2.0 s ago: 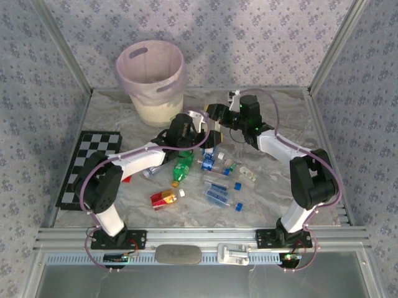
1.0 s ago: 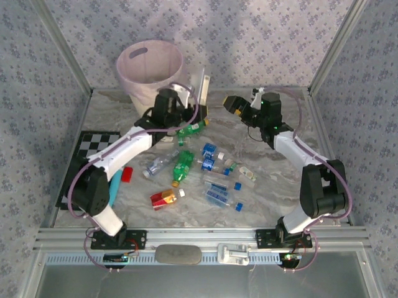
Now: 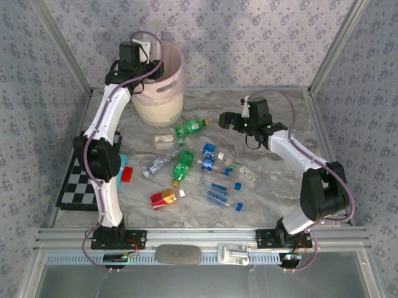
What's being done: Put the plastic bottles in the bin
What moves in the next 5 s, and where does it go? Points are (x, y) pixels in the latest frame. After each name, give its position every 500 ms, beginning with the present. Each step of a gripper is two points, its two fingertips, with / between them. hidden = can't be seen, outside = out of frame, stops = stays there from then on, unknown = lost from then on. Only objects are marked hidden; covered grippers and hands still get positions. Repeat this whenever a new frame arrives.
clear bottle with green neck band: (243, 173) (243, 173) (243, 173) (243, 173) (241, 166) (240, 157) (238, 147) (228, 137) (216, 127) (207, 119) (205, 118)
robot's left gripper: (148, 65)/(160, 66) (143, 67)/(164, 67) (144, 71)/(166, 72) (165, 97)/(186, 100) (183, 128)/(202, 129) (184, 133)/(202, 132) (189, 133)/(206, 133) (198, 134)/(214, 135) (201, 134)/(217, 138) (199, 130)/(215, 134) (203, 130)/(213, 133)
robot's right gripper: (222, 119)/(240, 123) (221, 122)/(240, 124) (221, 130)/(242, 130) (225, 156)/(247, 153) (234, 177)/(252, 174) (238, 176)/(251, 174) (236, 159)/(246, 160) (220, 118)/(228, 122) (206, 116)/(212, 120) (201, 119)/(208, 123) (200, 118)/(207, 122)

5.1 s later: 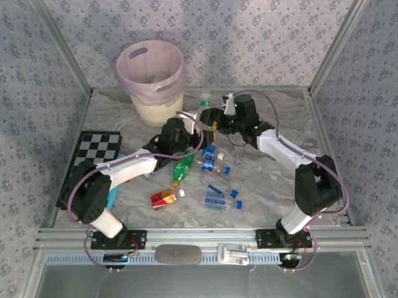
clear bottle with green neck band: (205, 118) (198, 123) (184, 84) (147, 53) (145, 63) (162, 76) hidden hidden hidden hidden hidden
robot's left gripper: (202, 130)/(213, 133) (196, 133)/(206, 135) (181, 93)/(193, 97) (143, 65)/(158, 67) (142, 75)/(156, 77) (139, 73)/(160, 74) (146, 94)/(168, 99) (159, 156)/(179, 159) (161, 182)/(182, 188) (161, 199)/(181, 209) (163, 200)/(175, 205)
robot's right gripper: (199, 117)/(208, 123) (211, 113)/(220, 121) (215, 115)/(226, 125) (215, 121)/(227, 131) (215, 121)/(227, 131) (216, 121)/(228, 131) (213, 122)/(225, 132) (211, 125)/(223, 134) stops

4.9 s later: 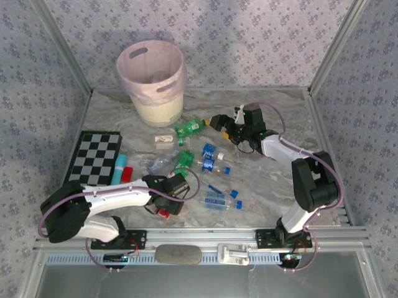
bottle with red and gold label: (170, 203) (168, 195) (161, 166) (159, 113) (156, 61) (154, 66) hidden hidden hidden hidden hidden
robot's left gripper: (162, 200)/(176, 206) (162, 195)/(173, 200) (155, 161)/(167, 161) (157, 103)/(168, 103) (152, 56)/(164, 58) (148, 63)/(159, 64) (144, 64)/(165, 66) (149, 78)/(171, 78) (157, 122)/(176, 118) (156, 128)/(174, 122) (156, 128)/(174, 122)
robot's right gripper: (210, 123)/(222, 133) (211, 125)/(223, 135) (214, 127)/(227, 137) (215, 131)/(229, 139) (214, 132)/(228, 139) (213, 131)/(228, 138) (211, 132)/(227, 138) (201, 135)/(218, 133) (196, 145)/(209, 136) (196, 149)/(208, 138) (198, 150)/(208, 141)

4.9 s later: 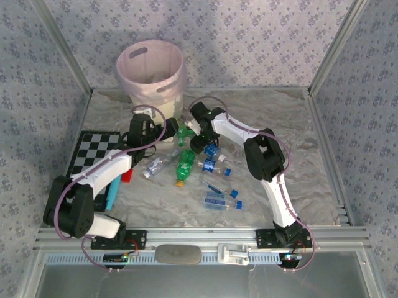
blue-label bottle with white cap: (210, 150) (212, 142) (216, 128) (211, 122) (207, 122) (204, 122) (200, 122) (181, 90) (162, 57) hidden hidden
robot's left gripper: (156, 128)/(174, 122) (160, 127)/(177, 122) (184, 128)/(199, 127) (201, 132)/(215, 132) (202, 131)/(215, 131) (204, 131)/(213, 131) (200, 131)/(209, 130) (187, 100)/(198, 104) (156, 61)/(171, 67) (145, 62)/(158, 66) (143, 68)/(160, 72)
robot's right gripper: (198, 150)/(208, 141) (200, 140)/(209, 134) (211, 114)/(220, 115) (206, 109)/(213, 113) (200, 110)/(207, 113) (199, 111)/(208, 115) (219, 102)/(229, 107) (218, 113)/(232, 119) (213, 119)/(229, 123) (213, 123)/(229, 126) (214, 125)/(231, 128)

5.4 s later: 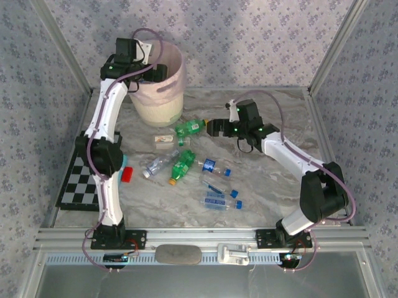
blue-label bottle with blue cap: (211, 166) (211, 166) (211, 166) (211, 166) (213, 163) (219, 147) (219, 130) (215, 125) (213, 125) (212, 125) (207, 117)
robot's left gripper: (142, 68)/(163, 71) (153, 80)/(175, 83) (157, 115)/(176, 114) (162, 121)/(180, 120) (168, 124)/(186, 123) (169, 125)/(188, 124) (191, 131)/(207, 132) (203, 129)/(217, 131) (207, 130)/(220, 132) (212, 131)/(220, 132) (206, 132)/(213, 132)
robot's right gripper: (209, 127)/(227, 126) (192, 149)/(208, 138) (193, 167)/(206, 155) (199, 168)/(210, 156) (204, 165)/(214, 155) (211, 143)/(221, 139) (213, 120)/(222, 122) (209, 116)/(217, 120) (209, 116)/(216, 119) (208, 116)/(217, 120) (219, 109)/(231, 116)

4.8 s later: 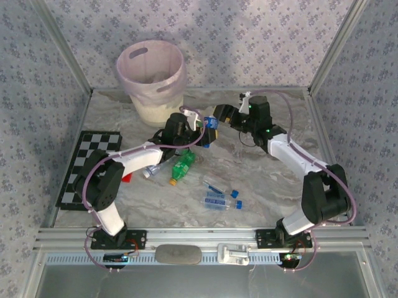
blue-label bottle with blue cap: (211, 125) (198, 101) (168, 63) (153, 59) (153, 68) (160, 76) stops
robot's left gripper: (209, 132)/(217, 133) (195, 112)/(204, 113) (162, 61)/(173, 66) (146, 61)/(157, 65) (141, 69)/(159, 74) (144, 71)/(165, 75) (165, 105)/(184, 107) (170, 130)/(189, 127) (165, 128)/(184, 124) stops
robot's right gripper: (214, 111)/(225, 117) (221, 117)/(236, 124) (217, 125)/(233, 130) (216, 129)/(232, 134) (215, 128)/(232, 132) (212, 131)/(229, 134) (202, 152)/(219, 148) (200, 178)/(217, 167) (203, 180)/(216, 167) (207, 182)/(219, 170) (209, 180)/(217, 172)

